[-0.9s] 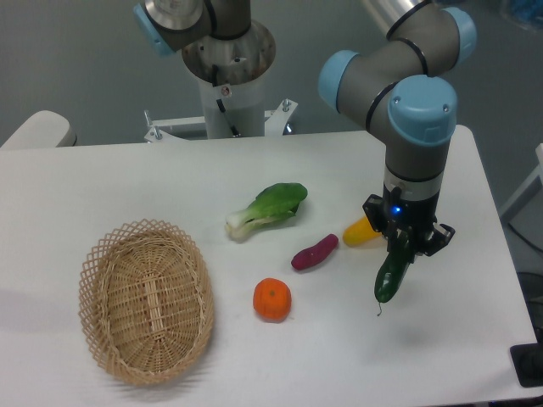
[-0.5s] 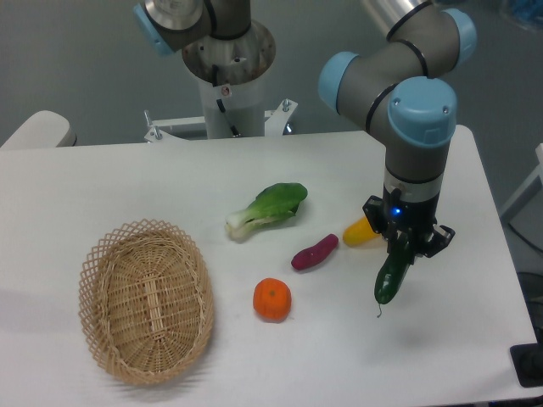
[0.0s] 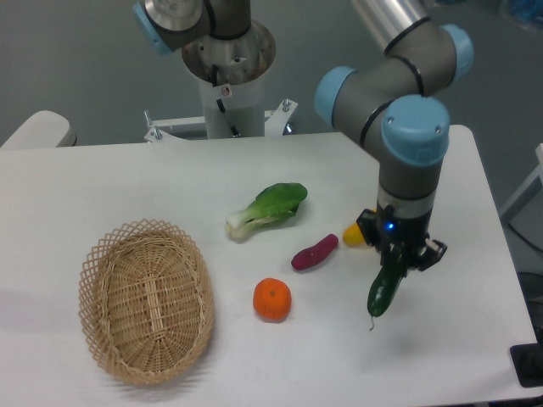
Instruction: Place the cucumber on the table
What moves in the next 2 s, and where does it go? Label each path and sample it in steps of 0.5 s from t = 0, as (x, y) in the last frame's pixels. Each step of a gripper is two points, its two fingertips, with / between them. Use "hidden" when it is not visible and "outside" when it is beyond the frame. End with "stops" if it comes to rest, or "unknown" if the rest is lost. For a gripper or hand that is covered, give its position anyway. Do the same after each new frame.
dark green cucumber: (388, 281) (372, 316) (346, 332) (335, 331) (338, 331)
gripper: (403, 269)/(393, 264) (383, 306)/(373, 301) (355, 327)/(345, 322) (345, 324)/(334, 317) (377, 331)/(332, 308)

